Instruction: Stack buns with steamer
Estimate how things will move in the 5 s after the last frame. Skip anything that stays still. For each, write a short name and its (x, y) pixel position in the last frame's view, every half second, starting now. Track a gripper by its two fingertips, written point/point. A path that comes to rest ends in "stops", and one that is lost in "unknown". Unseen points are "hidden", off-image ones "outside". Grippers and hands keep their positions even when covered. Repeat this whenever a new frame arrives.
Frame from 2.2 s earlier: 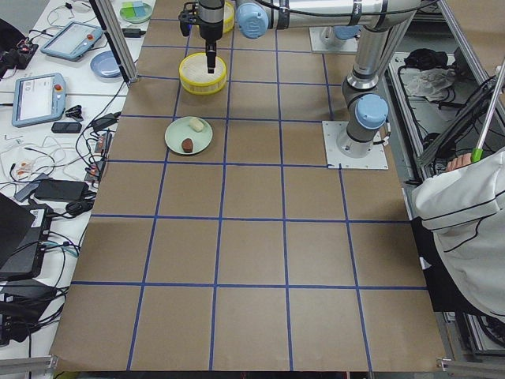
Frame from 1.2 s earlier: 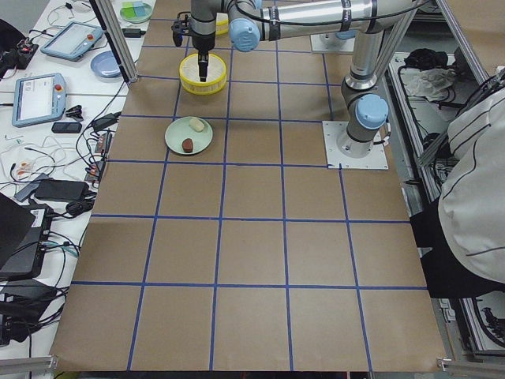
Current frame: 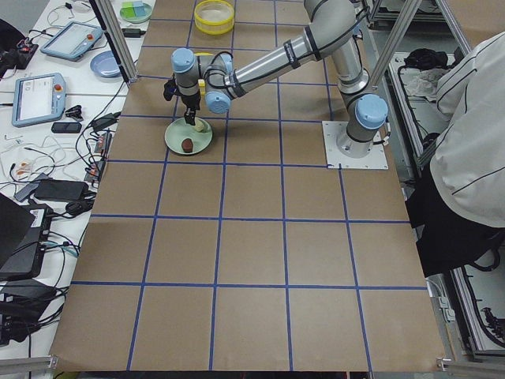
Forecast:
pale yellow bun: (196, 124) (191, 113) (186, 101) (188, 87) (197, 72) (201, 68) (201, 75) hidden hidden hidden hidden
robot's left gripper: (194, 126)/(198, 112) (196, 128)/(198, 121) (188, 115)/(189, 114) (188, 75)/(187, 74) (197, 60)/(197, 59) (204, 72)/(202, 65) (196, 76)/(191, 58) (181, 106)/(183, 90) (180, 134)/(188, 120) (183, 147)/(192, 132) (186, 150)/(194, 137)
robot's right gripper: outside outside outside outside outside outside outside (213, 2)/outside (213, 7)/(211, 0) (212, 4)/(211, 3) (206, 2)/(206, 2)

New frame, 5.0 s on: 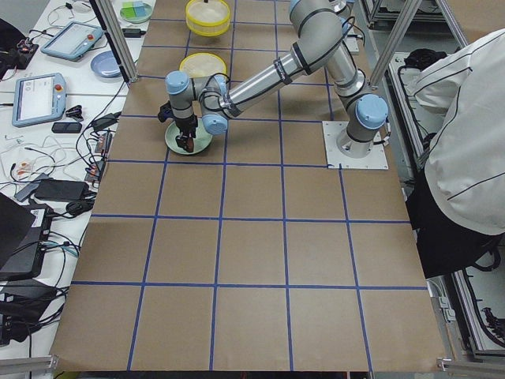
brown bun: (187, 145) (187, 144) (186, 141) (185, 107) (187, 88) (190, 73) (194, 60) (197, 55) (199, 59) (201, 64) (202, 68)
yellow steamer tier: (208, 17) (203, 28) (198, 41) (201, 61) stops
robot's left gripper: (186, 150)/(194, 137) (187, 145)/(190, 141) (184, 133)/(185, 130) (186, 109)/(186, 107) (188, 86)/(188, 83) (192, 73)/(192, 71) (196, 61)/(195, 58) (197, 55)/(196, 52) (200, 59)/(194, 48) (201, 58)/(191, 40) (199, 63)/(194, 44)
robot's right gripper: (207, 2)/(206, 1) (201, 20)/(201, 19) (205, 37)/(206, 36) (207, 44)/(208, 43) (208, 47)/(208, 46) (208, 48)/(208, 47) (205, 48)/(207, 45) (207, 34)/(210, 23) (223, 0)/outside outside outside

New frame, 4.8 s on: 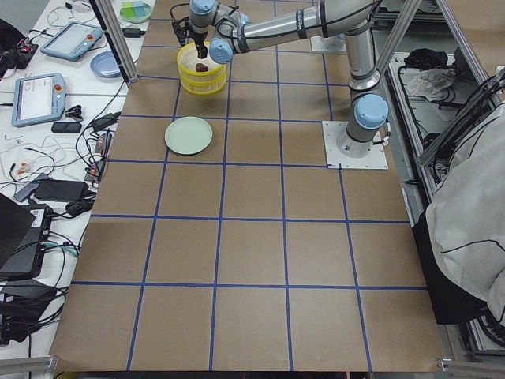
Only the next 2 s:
robot's left gripper: (199, 59)/(192, 40) (198, 74)/(197, 57) (213, 78)/(212, 62) (225, 73)/(223, 57) (225, 73)/(224, 57)

